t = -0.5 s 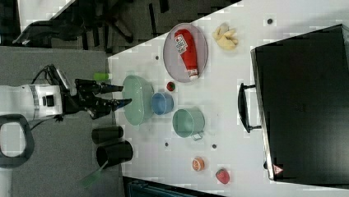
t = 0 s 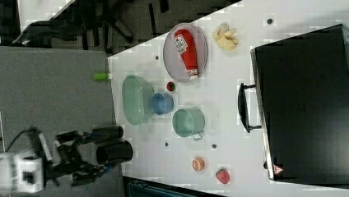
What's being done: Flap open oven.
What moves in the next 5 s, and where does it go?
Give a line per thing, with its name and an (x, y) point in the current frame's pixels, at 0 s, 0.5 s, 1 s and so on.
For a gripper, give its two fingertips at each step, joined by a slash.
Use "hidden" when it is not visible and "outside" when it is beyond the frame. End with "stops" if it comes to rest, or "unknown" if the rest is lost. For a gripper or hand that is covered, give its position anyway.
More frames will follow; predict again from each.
blue oven door with black handle: (258, 106) (258, 106) (258, 106) (258, 106) (258, 106) (258, 106) (258, 106) (258, 106) (256, 106) (253, 106) (251, 106)
black two-finger gripper: (110, 135)/(116, 164) (125, 134)/(130, 155) (140, 133)/(145, 146) (155, 132)/(160, 137) (198, 123)/(201, 127) (241, 114)/(242, 117) (247, 112)/(249, 115) (254, 110)/(256, 112) (251, 108)/(252, 110) (246, 109)/(247, 110) (241, 111)/(242, 112)

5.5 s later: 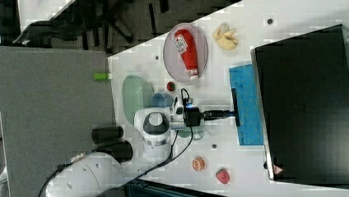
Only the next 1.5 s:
black two-finger gripper: (236, 113)/(237, 114) (214, 105)/(217, 108) (186, 101)/(189, 105) (165, 101)/(168, 106)

